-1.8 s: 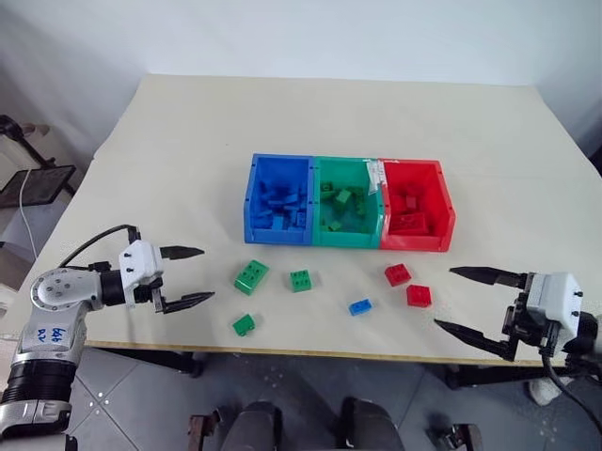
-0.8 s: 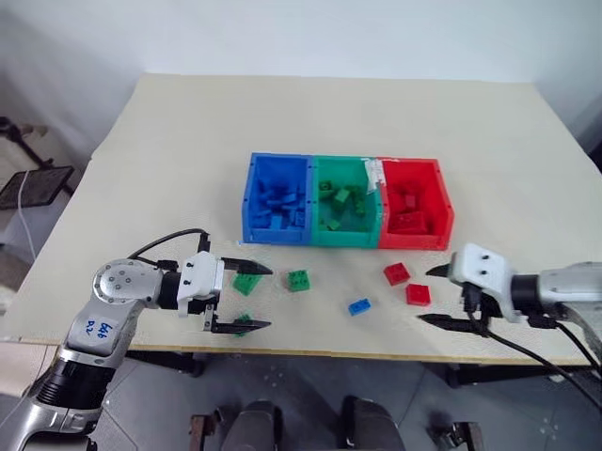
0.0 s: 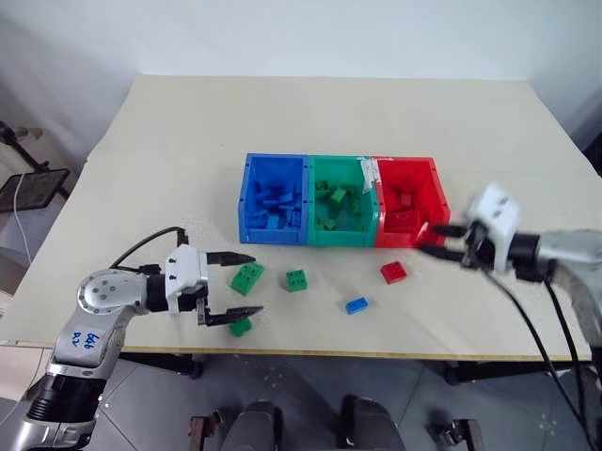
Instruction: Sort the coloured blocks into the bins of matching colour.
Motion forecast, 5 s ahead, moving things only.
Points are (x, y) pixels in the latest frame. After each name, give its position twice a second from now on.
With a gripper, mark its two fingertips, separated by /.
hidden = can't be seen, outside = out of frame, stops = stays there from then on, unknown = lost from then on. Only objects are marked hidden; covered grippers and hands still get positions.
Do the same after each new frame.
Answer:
red square block: (428, 236) (421, 202) (414, 194) (406, 191) (406, 191) (403, 190) (402, 189) (401, 188) (399, 187) (402, 188) (397, 187)
red square block: (393, 272) (399, 275) (398, 275) (395, 274) (396, 272) (403, 238) (397, 218) (391, 199) (389, 199) (392, 200) hidden
small blue block: (357, 305) (361, 308) (360, 307) (358, 307) (358, 306) (356, 305) (355, 305) (354, 304) (353, 304) (356, 308) (315, 248)
left gripper: (256, 259)/(264, 307) (239, 249)/(253, 294) (248, 253)/(258, 298) (262, 260)/(268, 307) (254, 261)/(259, 309) (243, 253)/(251, 300) (240, 249)/(248, 296) (237, 246)/(245, 292) (232, 259)/(238, 306) (232, 268)/(239, 316) (219, 257)/(232, 301)
right gripper: (429, 228)/(417, 247) (462, 186)/(431, 213) (442, 207)/(421, 243) (408, 244)/(405, 288) (390, 256)/(390, 289) (405, 228)/(394, 249) (439, 227)/(424, 258) (473, 225)/(454, 268) (399, 268)/(400, 316) (351, 299)/(353, 320) (308, 240)/(304, 253)

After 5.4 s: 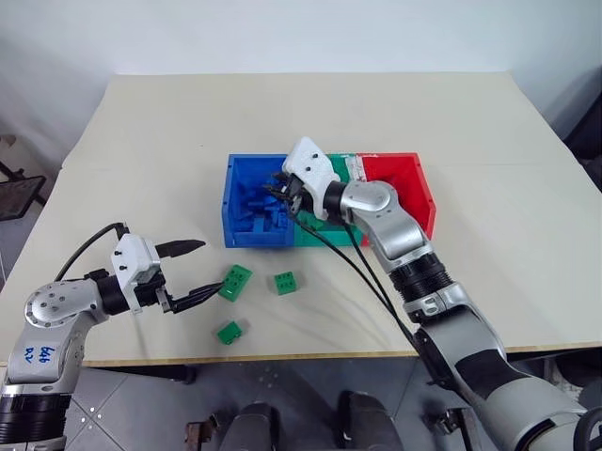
red square block: (391, 186) (393, 186) (398, 187) (406, 189) (409, 189) (412, 190) (408, 189) (404, 188) (405, 188) (409, 189) (415, 191)
red square block: hidden hidden (389, 199) (398, 201) (400, 201) (402, 201) (399, 201) (395, 200) (397, 201) (400, 202) (405, 203)
small blue block: (274, 186) (264, 202) (261, 203) (267, 201) hidden hidden hidden (265, 201) (268, 202) (271, 202) hidden
green square block: (285, 283) (287, 282) (291, 281) (297, 280) (318, 246) (344, 204) (333, 203) (326, 205) (328, 205) (331, 206) (334, 206)
small green block: (229, 333) (231, 331) (235, 329) (241, 325) (243, 325) (243, 324) (241, 325) (239, 326) (241, 325) (247, 319) (313, 247)
long green block: (234, 283) (237, 282) (241, 280) hidden hidden (252, 276) (249, 277) (245, 277) (247, 277) (251, 276) (254, 275)
left gripper: (206, 243)/(224, 284) (213, 245)/(226, 289) (222, 248)/(228, 295) (290, 264)/(300, 304) (316, 236)/(329, 266) (340, 196)/(355, 217) (287, 192)/(311, 228) (222, 251)/(233, 293) (224, 293)/(235, 333) (241, 306)/(252, 333) (306, 240)/(314, 259)
right gripper: (272, 175)/(263, 187) (332, 215)/(324, 249) (404, 269)/(401, 320) (414, 265)/(406, 317) (439, 243)/(417, 288) (470, 215)/(432, 252) (443, 229)/(414, 271) (409, 255)/(397, 303) (399, 265)/(393, 314) (396, 272)/(390, 324) (443, 259)/(419, 300)

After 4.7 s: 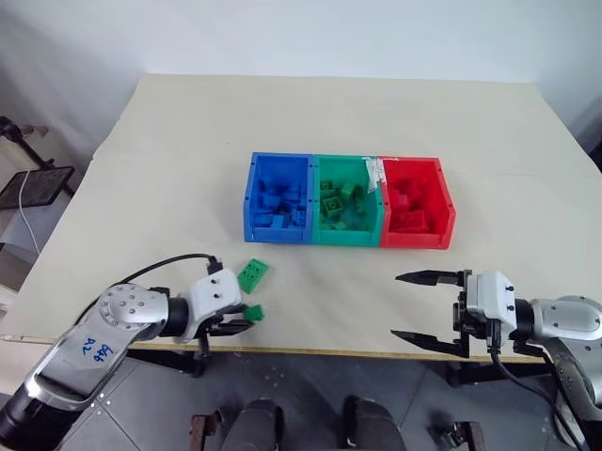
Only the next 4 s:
small blue block: (272, 201) hidden (258, 203) (263, 202) (261, 203) (265, 202) hidden hidden (264, 202)
small green block: (252, 314) (354, 202) (342, 214) (341, 220) (340, 220) (343, 221) (349, 221) (345, 222) (342, 223)
long green block: (252, 275) (256, 274) (244, 278) (243, 278) (243, 278) (248, 277) (320, 219) (343, 214) (340, 215)
left gripper: (247, 306)/(254, 324) (344, 195)/(354, 216) (284, 212)/(295, 249) (231, 235)/(247, 275) (237, 250)/(259, 282) (243, 269)/(259, 288) (309, 210)/(323, 232) (318, 199)/(334, 225) (226, 220)/(239, 261)
right gripper: (395, 278)/(390, 331) (475, 246)/(437, 279) (447, 238)/(416, 280) (412, 239)/(391, 287) (403, 252)/(387, 301) (399, 262)/(386, 310) (443, 241)/(412, 283) (471, 236)/(432, 272) (439, 247)/(417, 289)

